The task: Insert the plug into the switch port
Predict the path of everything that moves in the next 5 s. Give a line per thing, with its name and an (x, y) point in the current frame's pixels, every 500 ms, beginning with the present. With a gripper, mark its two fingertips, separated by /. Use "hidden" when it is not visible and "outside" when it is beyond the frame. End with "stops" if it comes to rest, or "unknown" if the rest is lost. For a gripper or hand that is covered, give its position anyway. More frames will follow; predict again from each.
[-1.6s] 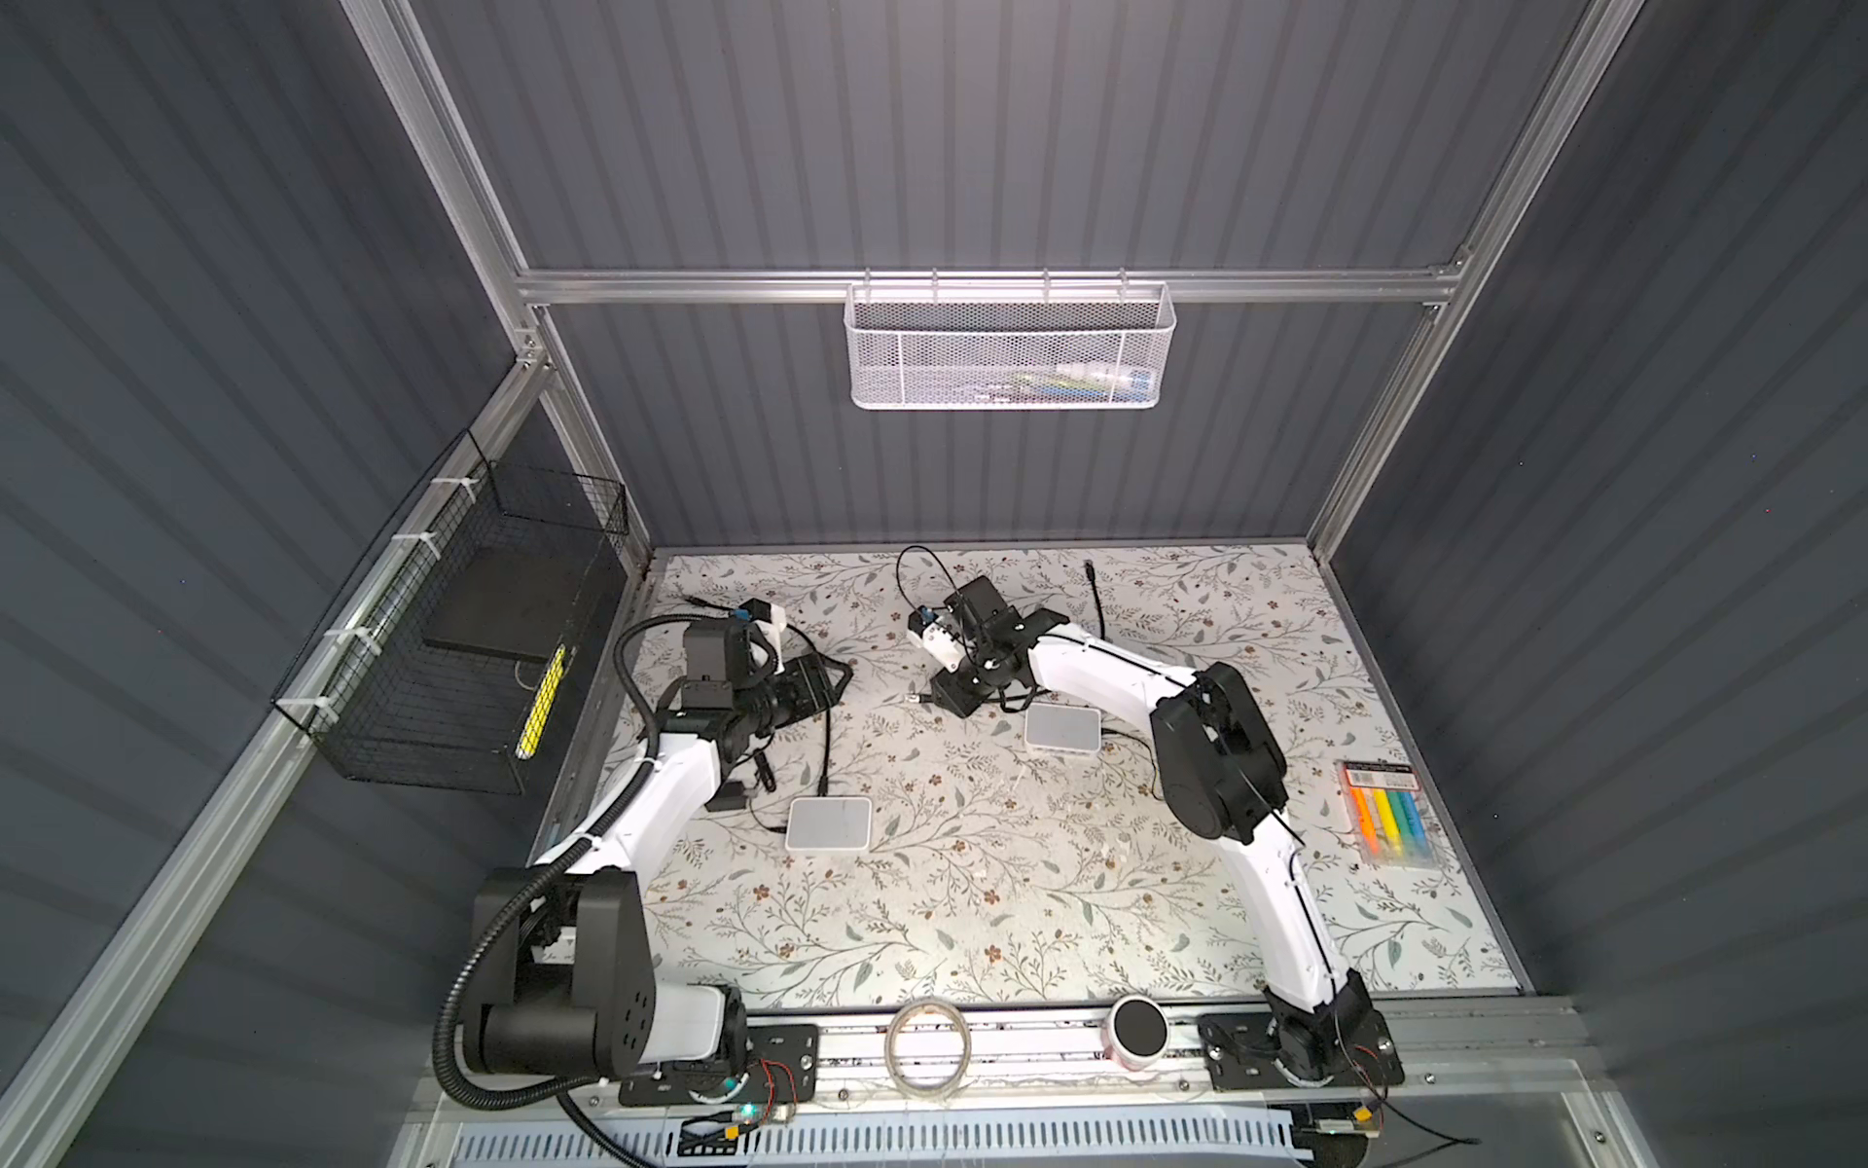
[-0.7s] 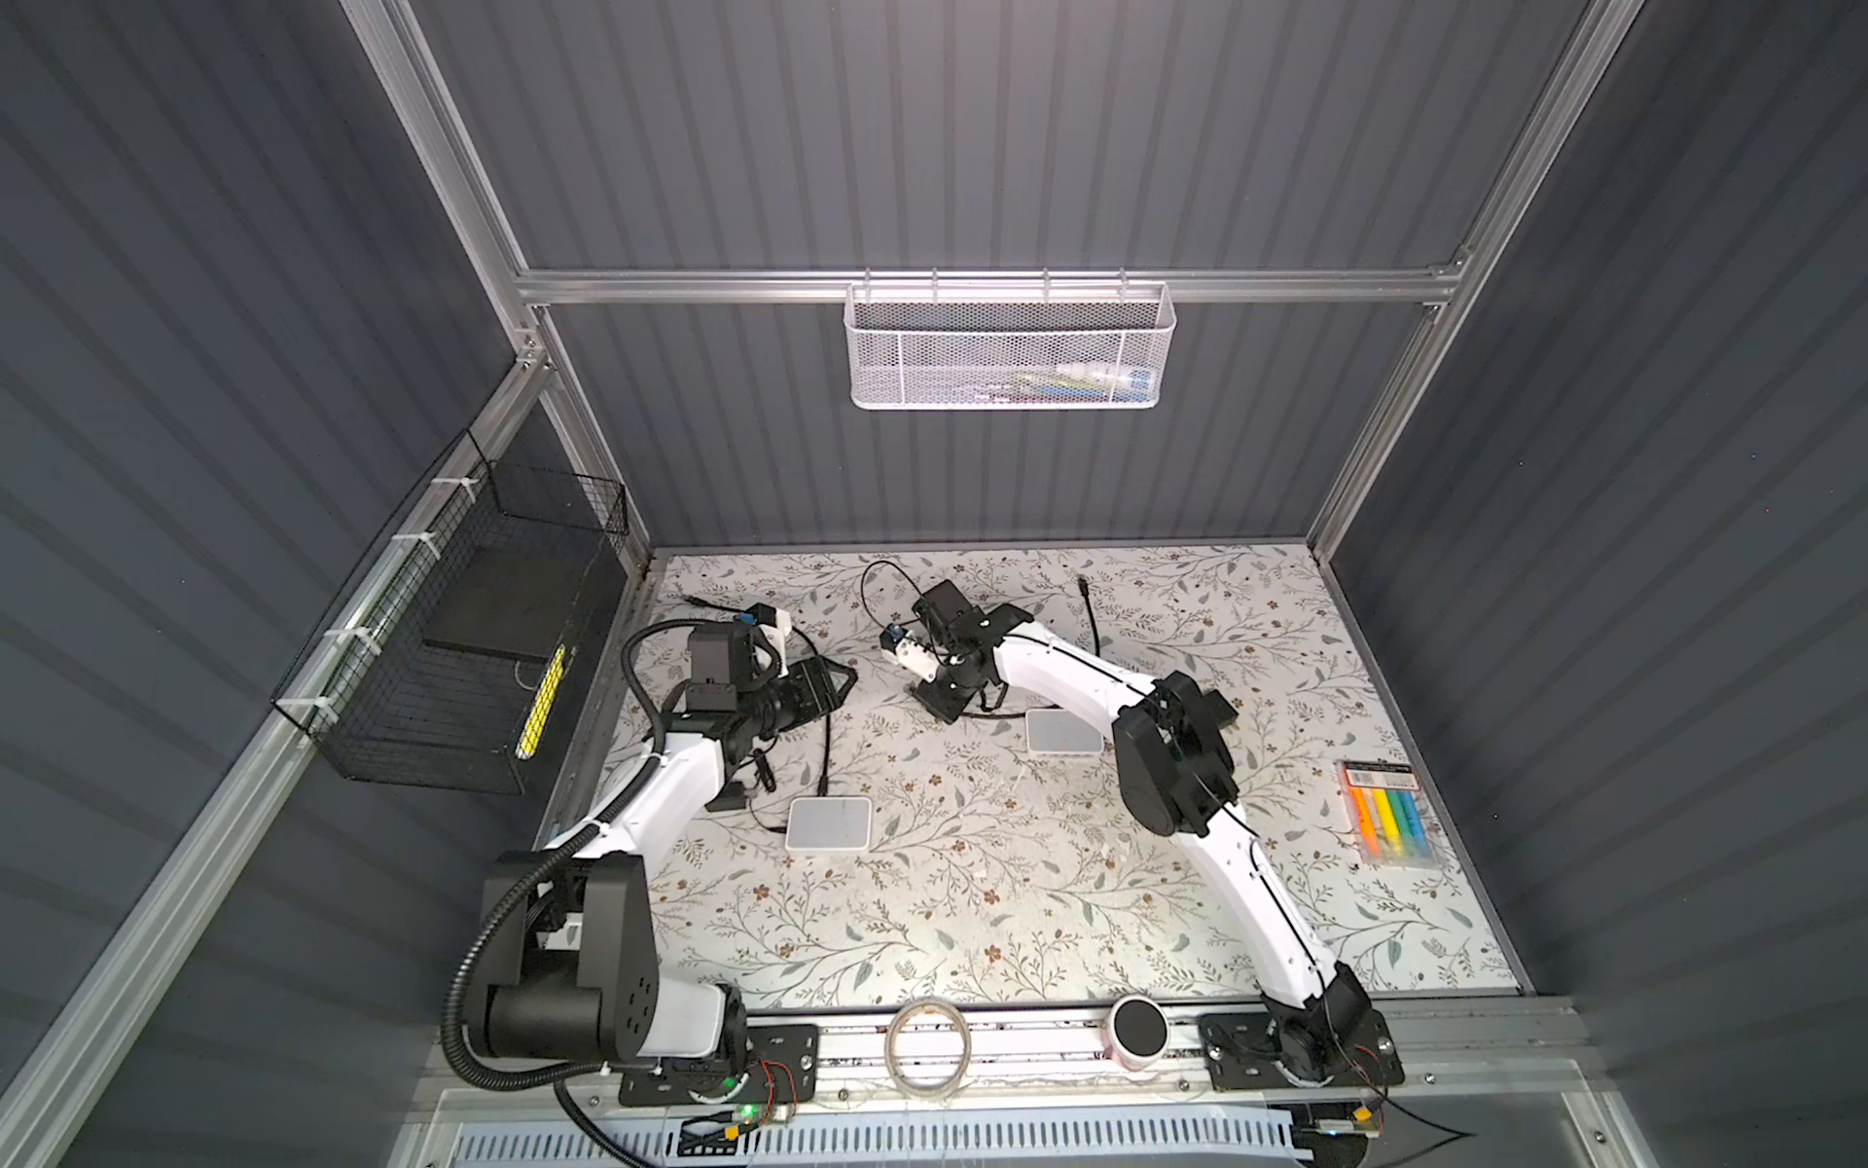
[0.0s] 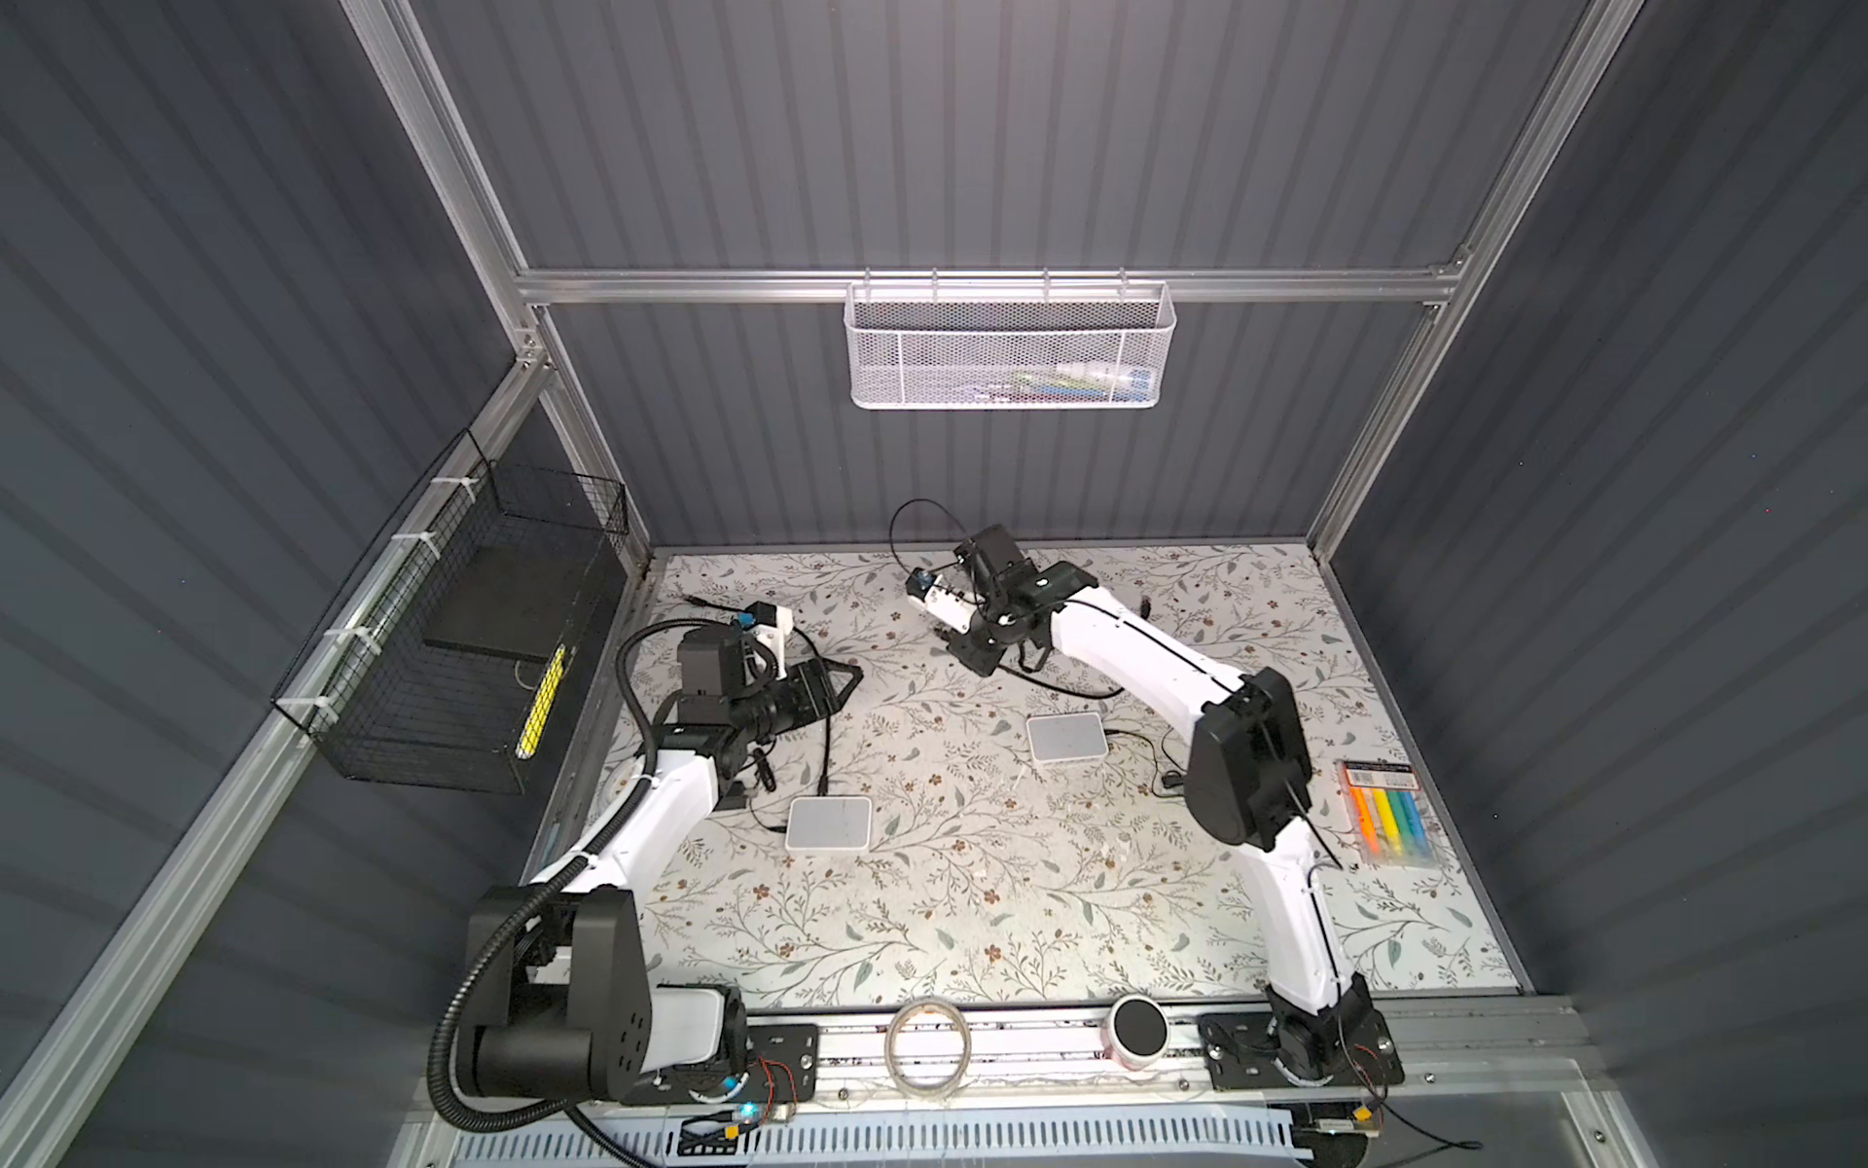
black network cable with plug: (1074, 689) (1157, 753) (1241, 818) (1215, 823) (1206, 816) (1202, 814) (1201, 813) (1200, 812) (1200, 812) (1210, 814) (1243, 811)
robot's left gripper: (831, 684)/(857, 673) (869, 667)/(894, 662) (962, 691)/(984, 693) (1019, 709)/(1035, 713) (1024, 725)/(1035, 728) (1033, 728)/(1038, 730) (1035, 728)/(1037, 728) (1037, 715)/(1038, 715) (1036, 722)/(1037, 722) (1032, 722)/(1038, 721) (991, 680)/(1009, 678)
robot's right gripper: (955, 649)/(957, 646) (1041, 670)/(1043, 667) (1087, 768)/(1090, 766) (1060, 767)/(1063, 765) (1051, 765)/(1053, 763) (1044, 760)/(1046, 758) (1048, 751)/(1057, 745) (1054, 752)/(1070, 739) (1035, 755)/(1050, 743) (1037, 748)/(1042, 744) (1102, 712)/(1108, 710)

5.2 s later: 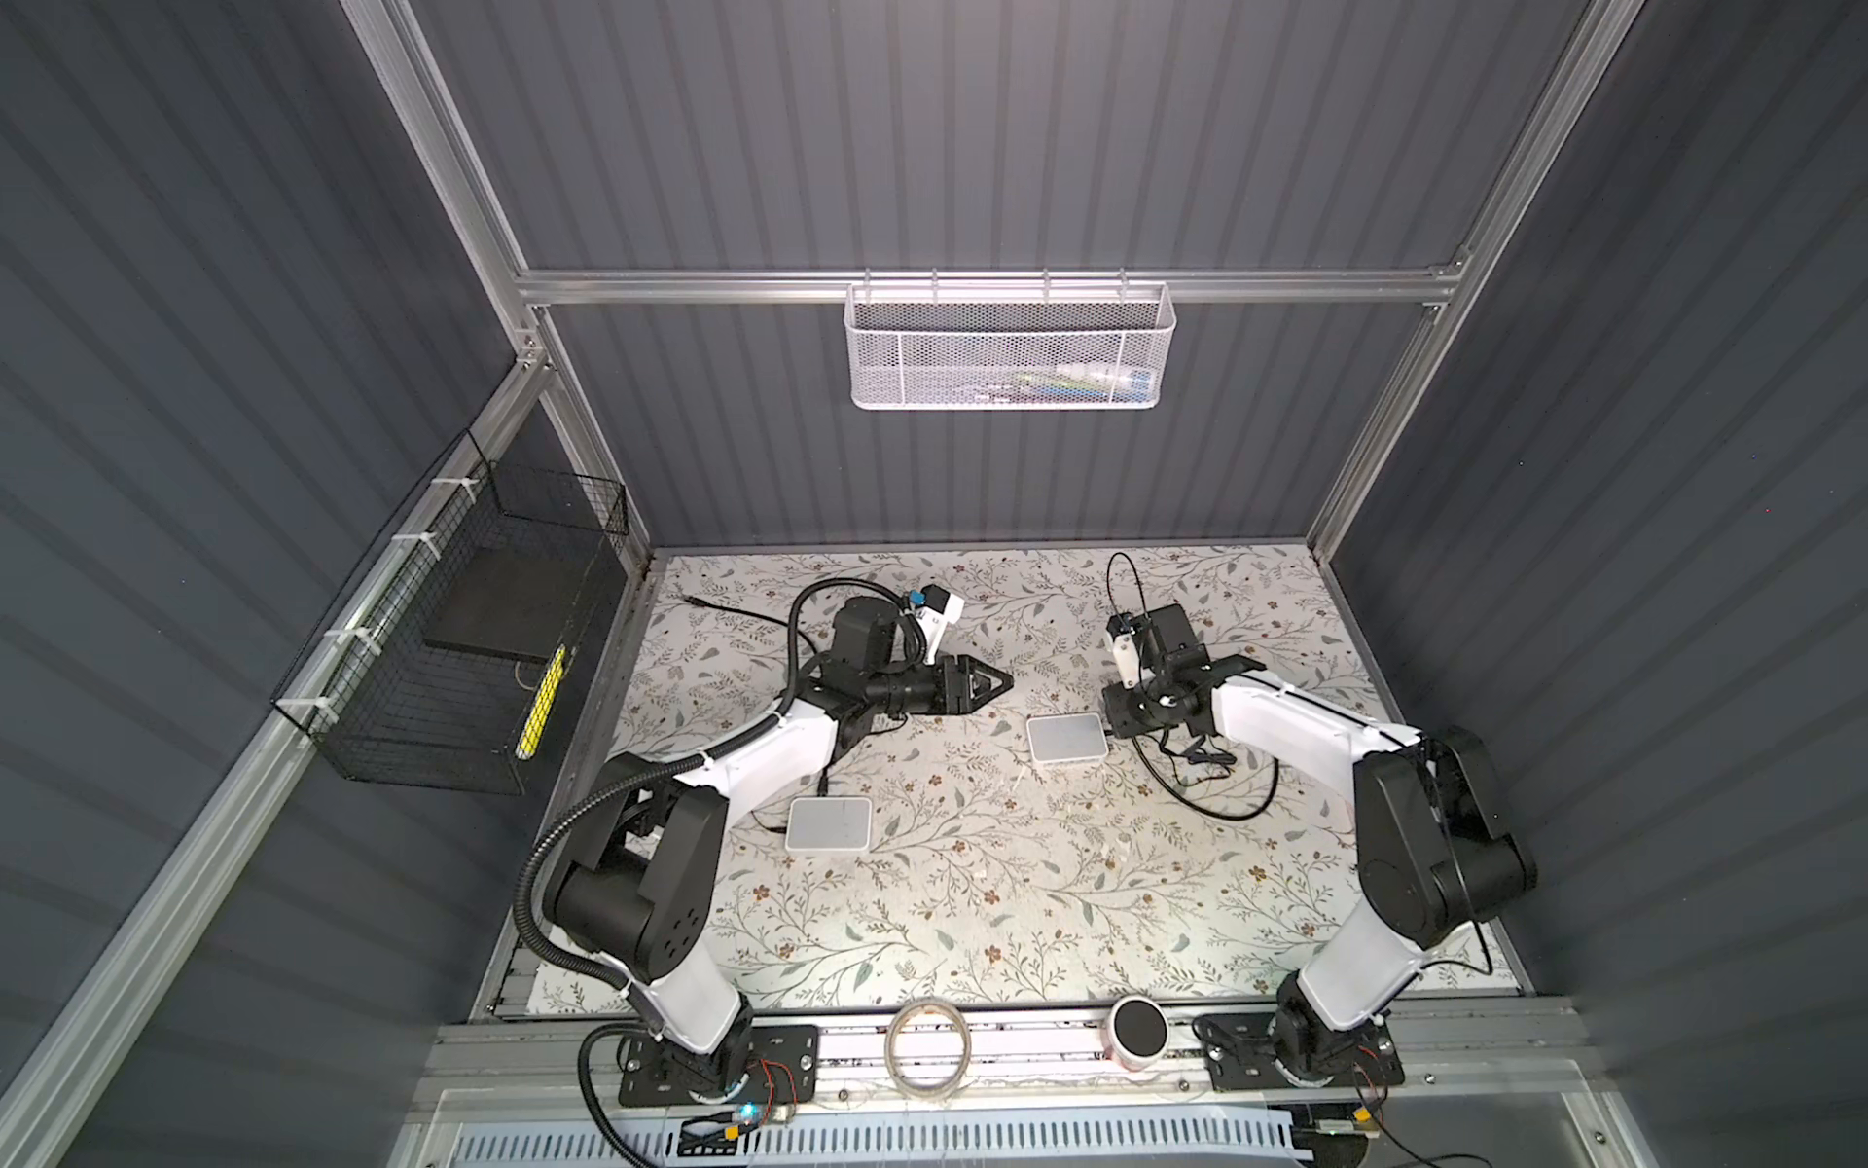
white network switch: (1068, 739) (1066, 740) (1054, 746) (1044, 753) stops
black network cable with plug: (1261, 809) (1264, 817) (1252, 814) (1238, 810) (1239, 828) (1234, 852) (1232, 866) stops
robot's left gripper: (990, 682)/(1009, 681) (989, 689)/(1008, 688) (986, 698)/(1005, 696) (975, 711)/(994, 708) (981, 714)/(1001, 711) (995, 719)/(1015, 716) (1003, 721)/(1022, 718) (1009, 721)/(1027, 718) (1024, 738)/(1041, 737) stops
robot's right gripper: (1116, 711)/(1122, 710) (1118, 729)/(1124, 727) (1092, 736)/(1098, 734) (1047, 717)/(1052, 715) (1084, 781)/(1089, 778) (1083, 803)/(1088, 800) (1089, 811)/(1094, 808) (1081, 806)/(1086, 803) stops

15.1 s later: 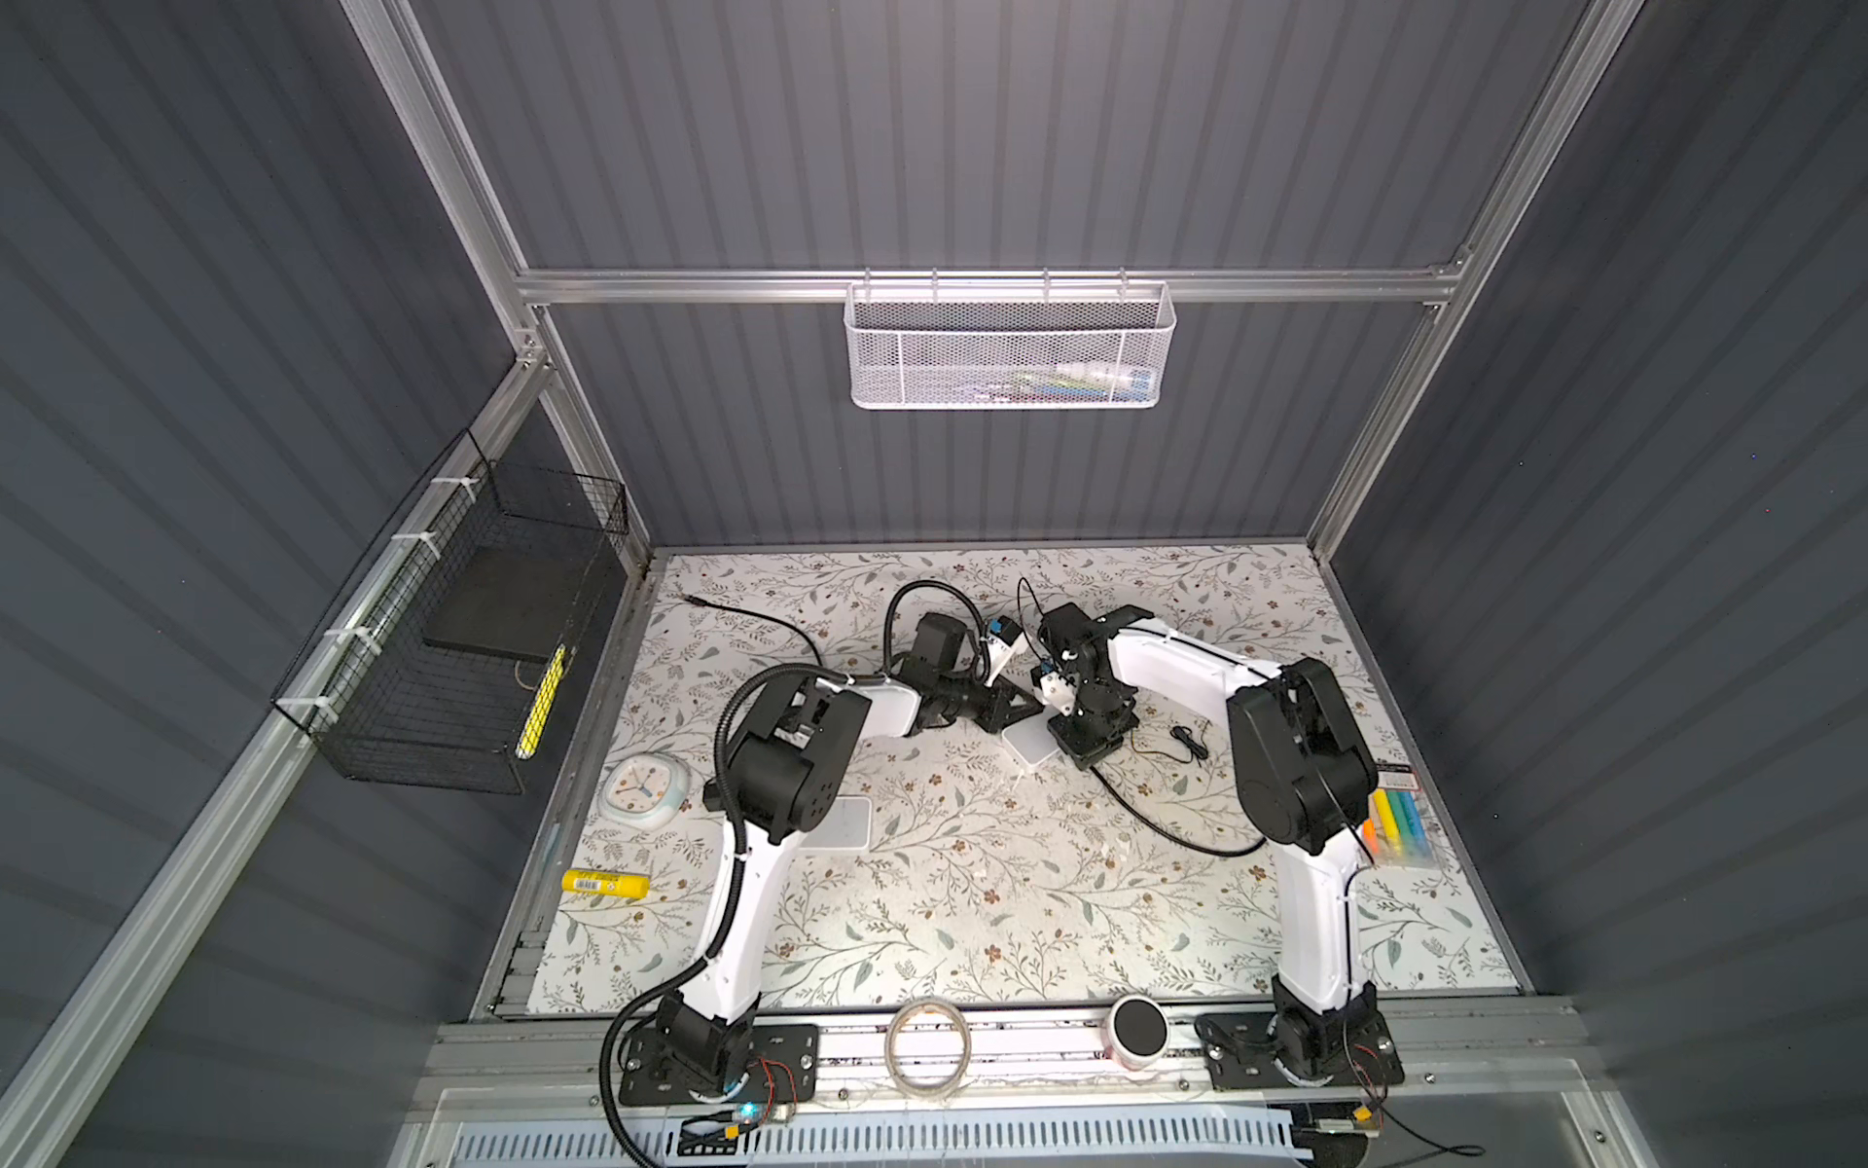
white network switch: (1039, 736) (1039, 736) (1039, 738) (1054, 760) (1074, 791) stops
black network cable with plug: (1232, 853) (1232, 853) (1232, 857) (1245, 867) (1264, 882) stops
robot's left gripper: (1042, 720)/(1045, 722) (1042, 720)/(1045, 722) (1042, 720)/(1045, 722) (1042, 726)/(1045, 728) (1046, 774)/(1048, 775) (1040, 776)/(1044, 776) (1032, 762)/(1037, 762) (1043, 766)/(1051, 768) (1048, 757)/(1060, 758) (1056, 769)/(1065, 771) (1064, 767)/(1071, 769)
robot's right gripper: (1076, 763)/(1082, 760) (1076, 765)/(1082, 762) (1076, 767)/(1081, 765) (1070, 757)/(1084, 752) (1079, 728)/(1096, 722) (1117, 810)/(1133, 804) (1117, 832)/(1131, 825) stops

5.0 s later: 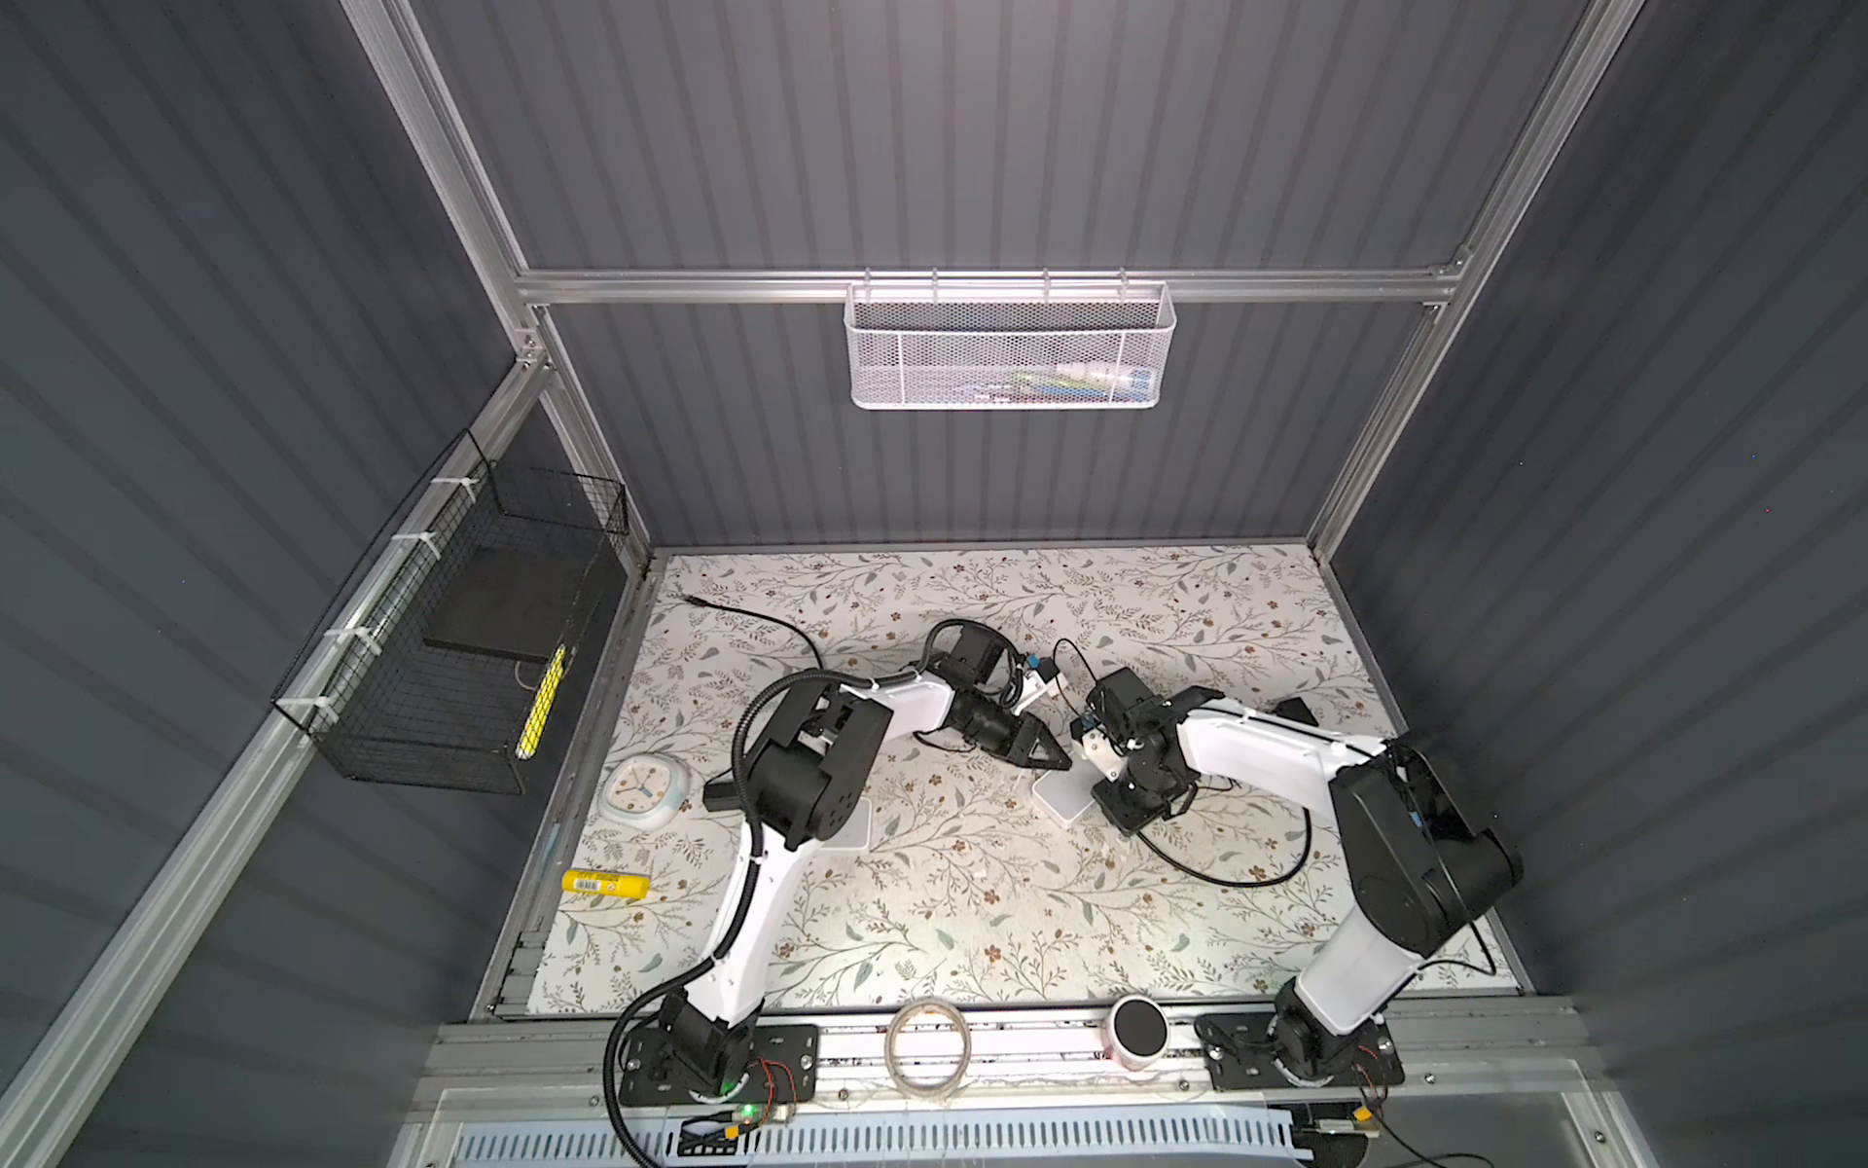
robot's left gripper: (1064, 767)/(1071, 769) (1068, 767)/(1074, 770) (1070, 765)/(1076, 767) (1071, 763)/(1076, 765) (1071, 763)/(1076, 765) (1072, 761)/(1076, 763) (1046, 748)/(1056, 749) (997, 713)/(1018, 713) (787, 629)/(857, 624) (702, 729)/(772, 714) (702, 726)/(769, 713)
robot's right gripper: (1117, 822)/(1123, 818) (1116, 824)/(1122, 820) (1117, 819)/(1122, 816) (1118, 815)/(1123, 812) (1118, 815)/(1123, 811) (1119, 810)/(1124, 807) (1103, 781)/(1112, 776) (1090, 749)/(1113, 739) (1202, 682)/(1271, 687) (1260, 718)/(1338, 746) (1246, 705)/(1321, 726)

